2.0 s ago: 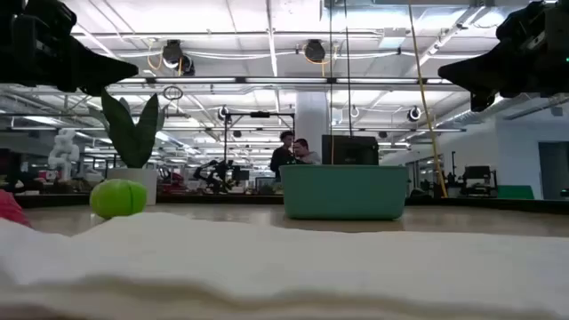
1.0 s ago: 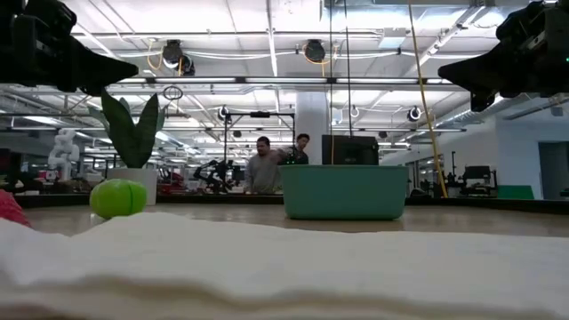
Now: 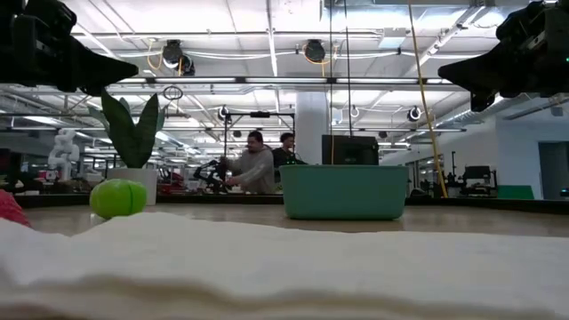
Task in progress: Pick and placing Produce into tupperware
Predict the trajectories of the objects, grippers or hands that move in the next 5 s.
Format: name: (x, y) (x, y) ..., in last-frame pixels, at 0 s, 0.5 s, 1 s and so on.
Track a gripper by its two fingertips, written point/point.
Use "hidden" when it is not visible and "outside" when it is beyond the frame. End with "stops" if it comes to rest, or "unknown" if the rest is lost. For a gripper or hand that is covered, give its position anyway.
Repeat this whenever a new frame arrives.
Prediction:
robot's left gripper: (137, 71)/(136, 70) (138, 71)/(136, 70) (138, 69)/(136, 68) (138, 57)/(137, 55) (137, 11)/(135, 10) outside outside outside (208, 3)/(206, 2) (216, 11)/(214, 9) (206, 38)/(205, 37)

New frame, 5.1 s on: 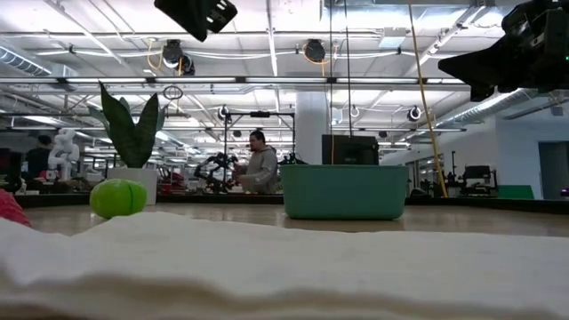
robot's left gripper: (203, 41)/(202, 41) (193, 36)/(193, 36) (191, 38)/(191, 38) (163, 64)/(162, 64) (163, 75)/(162, 75) (183, 70)/(165, 63) (194, 72)/(147, 53) (173, 111)/(120, 100) (164, 140)/(106, 129) (170, 151)/(102, 140) (161, 173)/(88, 162)

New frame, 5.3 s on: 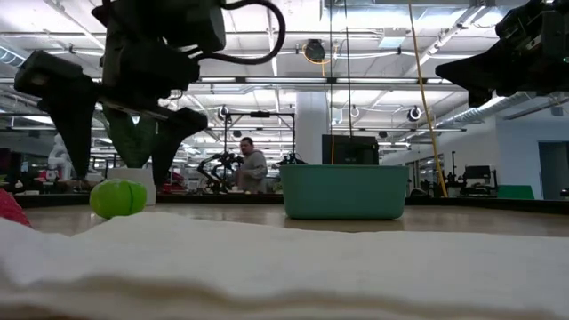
green apple: (118, 199) (118, 199) (118, 199) (118, 199) (121, 200) (135, 188) (152, 131) (172, 92) (185, 82) (194, 83) (213, 89)
robot's left gripper: (161, 188)/(85, 180) (160, 204)/(86, 200) (162, 209)/(88, 208) (159, 209)/(91, 207) (145, 208)/(100, 206) (160, 194)/(117, 191) (176, 139)/(137, 130) (192, 103)/(160, 91) (201, 92)/(178, 81) (206, 95)/(188, 83) (229, 96)/(218, 85)

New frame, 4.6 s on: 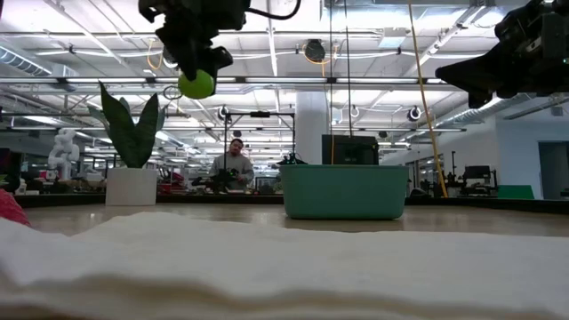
green apple: (196, 84) (217, 91) (259, 79) (283, 78) (307, 75) (317, 82) (314, 109) (325, 125) (331, 130) (331, 143) (324, 158)
robot's left gripper: (212, 94)/(195, 82) (231, 100)/(219, 89) (272, 88)/(263, 74) (298, 91)/(290, 77) (320, 82)/(312, 69) (331, 88)/(320, 75) (327, 120)/(309, 103) (341, 133)/(320, 121) (349, 132)/(325, 125) (347, 148)/(324, 138) (338, 166)/(314, 158)

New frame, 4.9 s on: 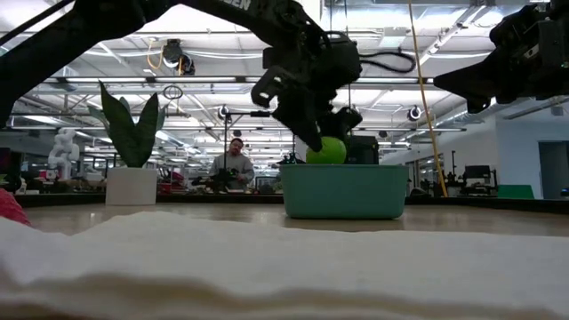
green apple: (326, 154) (317, 172) hidden hidden hidden hidden hidden hidden hidden hidden hidden
teal tupperware container: (344, 192) (344, 192) (344, 192) (344, 192) (344, 192) (341, 191) (337, 189) (331, 190) stops
robot's left gripper: (343, 158)/(318, 150) (334, 176)/(308, 171) (338, 179)/(312, 173) (338, 186)/(312, 181) (334, 198)/(310, 193) (335, 201)/(311, 197) (338, 201)/(310, 197) (338, 203)/(308, 201) (344, 189)/(314, 189) (349, 161)/(329, 159) (326, 165)/(326, 165)

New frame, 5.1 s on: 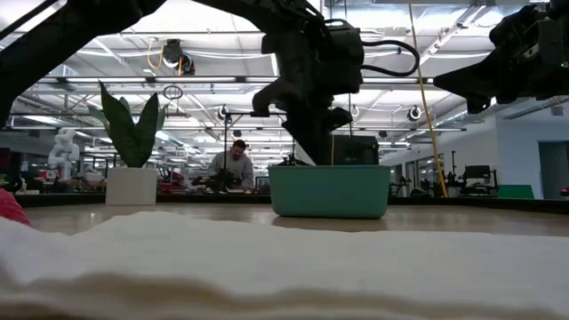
robot's left gripper: (324, 166)/(322, 166) (317, 109)/(315, 108) (288, 10)/(286, 9) outside outside outside outside outside outside outside (170, 24)/(170, 24)

